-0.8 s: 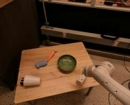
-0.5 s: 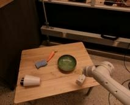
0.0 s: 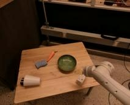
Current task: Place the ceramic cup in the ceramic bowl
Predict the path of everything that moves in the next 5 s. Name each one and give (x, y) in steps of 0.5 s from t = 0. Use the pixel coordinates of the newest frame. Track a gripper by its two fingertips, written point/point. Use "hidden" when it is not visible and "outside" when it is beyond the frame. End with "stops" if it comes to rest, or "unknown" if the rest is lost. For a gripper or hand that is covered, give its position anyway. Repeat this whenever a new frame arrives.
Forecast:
robot's right gripper: (89, 70)/(75, 72) (89, 70)/(75, 72) (89, 70)/(75, 72) (87, 68)/(74, 70) (78, 62)/(66, 66) (76, 62)/(65, 67) (61, 62)/(52, 73) (45, 65)/(41, 80) (44, 66)/(40, 81) (36, 66)/(35, 81) (32, 71)/(32, 86)

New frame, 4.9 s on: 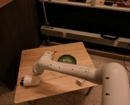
white ceramic cup: (32, 80) (32, 80) (32, 80) (33, 79) (36, 77) (47, 70) (58, 62) (61, 62) (63, 61) (65, 61) (65, 60)
robot's right gripper: (32, 70)/(32, 84) (32, 74)/(32, 89) (32, 79)/(32, 88) (33, 83)/(33, 84) (39, 76)/(39, 77) (52, 70)/(52, 71) (60, 64)/(60, 65) (61, 63)/(61, 64) (65, 64)/(65, 65) (65, 63)/(65, 64) (67, 59)/(64, 66)

